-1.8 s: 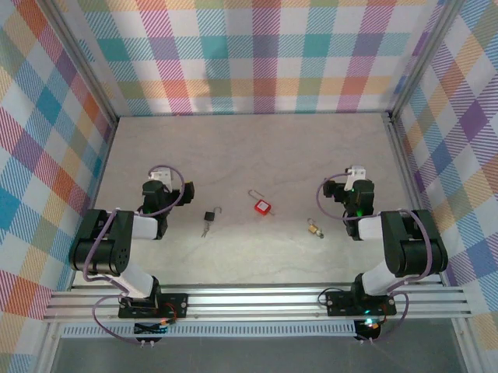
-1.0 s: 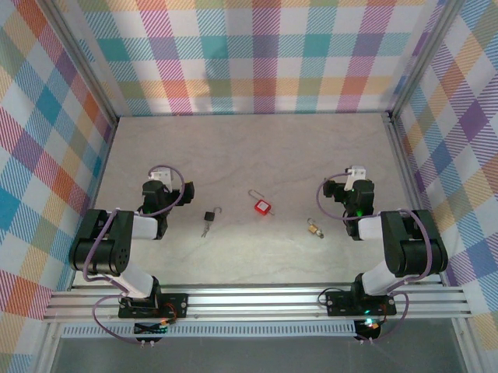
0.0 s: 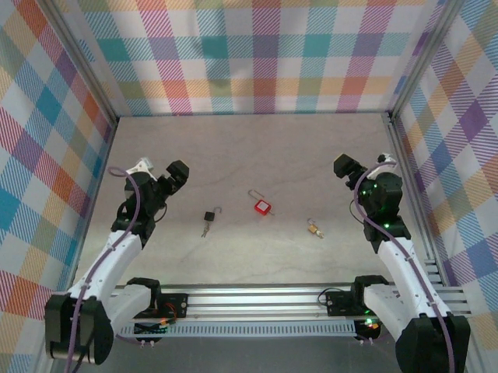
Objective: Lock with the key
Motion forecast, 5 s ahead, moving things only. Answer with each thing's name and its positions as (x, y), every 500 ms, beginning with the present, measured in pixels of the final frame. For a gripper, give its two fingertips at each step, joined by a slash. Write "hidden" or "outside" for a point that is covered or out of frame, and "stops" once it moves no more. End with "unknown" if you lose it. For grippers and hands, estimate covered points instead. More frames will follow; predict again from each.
silver keys on ring: (206, 229) (206, 229) (206, 229) (206, 229) (206, 229) (206, 229) (207, 228) (207, 227) (208, 227) hidden (223, 231)
robot's left gripper: (167, 180)/(184, 165) (184, 212)/(208, 203) (191, 219)/(216, 215) (195, 214)/(218, 214) (196, 217)/(216, 218) (198, 218)/(216, 219) (204, 218)/(216, 218) (207, 218)/(215, 218) (209, 218)/(216, 219) (215, 221)/(221, 222) (224, 221)/(230, 221)
robot's right gripper: (342, 155)/(362, 168) (313, 174)/(335, 184) (302, 185)/(326, 191) (298, 189)/(322, 193) (295, 190)/(319, 194) (295, 190)/(319, 194) (294, 191)/(318, 194) (294, 191)/(317, 194) (291, 194)/(314, 196) (282, 198)/(303, 201) (274, 201)/(291, 205)

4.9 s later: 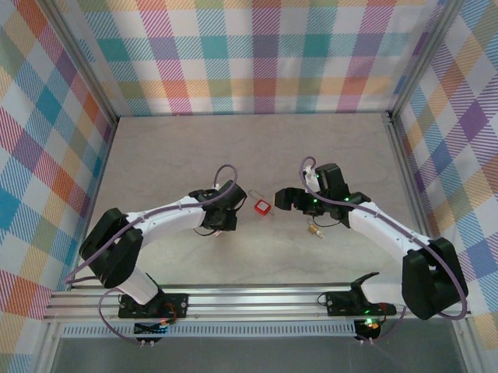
silver keys on ring: (220, 231) (233, 230) (245, 229) (251, 228) (252, 227) (254, 226) (254, 225) (254, 224) (255, 226) stops
robot's left gripper: (222, 222)/(228, 223) (237, 222)/(243, 222) (249, 222)/(255, 222) (250, 221)/(256, 221) (252, 218)/(258, 218) (253, 217)/(259, 217) (253, 217)/(258, 217) (250, 216)/(259, 216) (250, 216)/(262, 216) (249, 216)/(261, 216) (254, 215)/(264, 215)
robot's right gripper: (274, 201)/(293, 205) (269, 203)/(280, 206) (263, 205)/(271, 208) (260, 207)/(266, 209) (259, 207)/(263, 209) (259, 205)/(262, 205) (261, 203)/(262, 204) (261, 203)/(261, 203) (260, 203)/(260, 203) (258, 202)/(258, 202) (254, 205)/(254, 205)

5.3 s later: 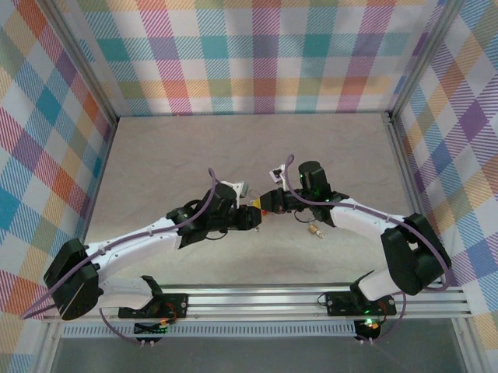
black padlock: hidden (254, 213) (256, 215) (255, 225) (254, 235) (256, 235) (254, 229) stops
silver keys on ring: (257, 227) (255, 227) (255, 230) (251, 239) (246, 247) (249, 251) (248, 242) (247, 246) (246, 242) (246, 242) (245, 248)
robot's left gripper: (254, 216)/(262, 216) (255, 217)/(257, 217) (256, 220)/(258, 220) (256, 229)/(257, 229) (253, 237)/(254, 238) (256, 238)/(257, 239) (255, 231)/(255, 232) stops
robot's right gripper: (254, 205)/(254, 205) (254, 206)/(254, 206) (255, 208)/(256, 208) (257, 204)/(260, 203) (260, 209)/(265, 205) (258, 222)/(258, 210) (256, 230)/(254, 216) (257, 229)/(256, 218) (257, 226)/(257, 220) (257, 221)/(257, 220) (257, 221)/(257, 221)

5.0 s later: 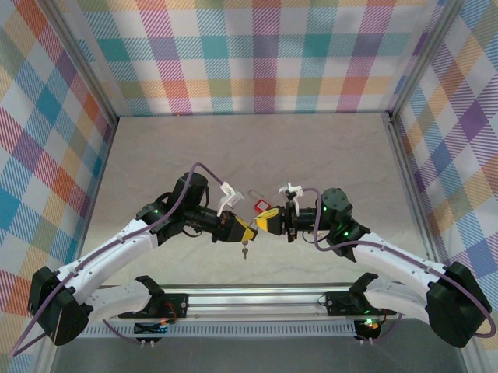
black padlock: (253, 229) (251, 228) (245, 228) (240, 227) (232, 226) (226, 226) (228, 225) (231, 218) (236, 210) (240, 205) (244, 209)
silver keys on ring: (245, 248) (244, 241) (238, 243) (234, 244) (226, 239) (223, 243) (224, 239) (228, 232) (233, 225) (237, 221) (241, 224)
robot's left gripper: (252, 233)/(252, 234) (249, 231)/(250, 231) (244, 229)/(244, 230) (238, 226)/(239, 227) (230, 226)/(231, 227) (225, 226)/(226, 227) (227, 225)/(228, 225) (230, 221)/(231, 222) (234, 205)/(235, 206) (240, 206)/(241, 207) (247, 214)/(247, 214)
robot's right gripper: (257, 221)/(257, 221) (253, 221)/(253, 221) (247, 221)/(247, 221) (242, 219)/(242, 219) (233, 220)/(233, 220) (227, 221)/(227, 221) (228, 219)/(228, 219) (229, 220)/(232, 212) (241, 228)/(244, 216) (250, 216)/(252, 209) (247, 213)/(248, 207)

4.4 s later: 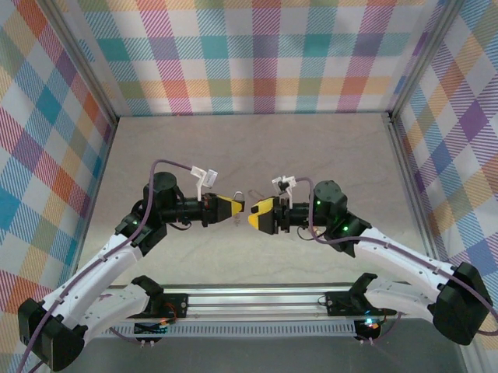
black padlock: (239, 204) (243, 208) (247, 213) (250, 218) (250, 219) (251, 215) (252, 210) (253, 207) (251, 202) (248, 196) (245, 190)
silver keys on ring: (237, 220) (240, 224) (244, 227) (247, 231) (247, 235) (248, 231) (249, 226) (250, 222) (248, 216) (243, 209) (238, 202)
robot's left gripper: (239, 205)/(240, 205) (245, 211)/(246, 212) (250, 218)/(250, 219) (251, 221)/(252, 222) (252, 222)/(252, 223) (250, 223)/(251, 228) (251, 232)/(251, 238) (246, 226)/(248, 231) (241, 215)/(243, 220) (241, 206)/(242, 211) (239, 205)/(240, 208)
robot's right gripper: (249, 218)/(252, 210) (247, 214)/(248, 207) (247, 213)/(248, 208) (249, 213)/(249, 211) (249, 212)/(249, 211) (250, 209)/(251, 209) (254, 198)/(254, 198) (254, 197)/(254, 197) (254, 196)/(254, 196) (251, 191)/(251, 191) (249, 182)/(249, 182)

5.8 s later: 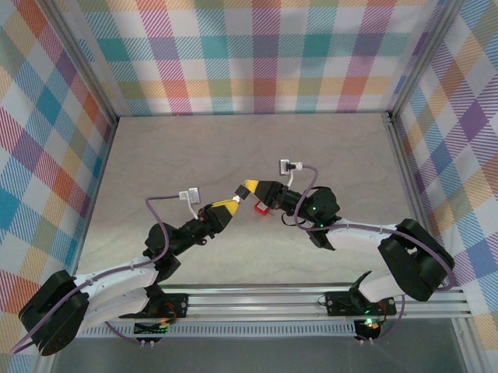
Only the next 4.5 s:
robot's left gripper: (237, 201)/(237, 203) (235, 200)/(236, 201) (234, 199)/(235, 200) (231, 199)/(231, 199) (230, 202)/(230, 202) (229, 205)/(229, 205) (222, 200)/(222, 200) (224, 194)/(227, 197) (237, 199)/(240, 200) (238, 196)/(239, 197)

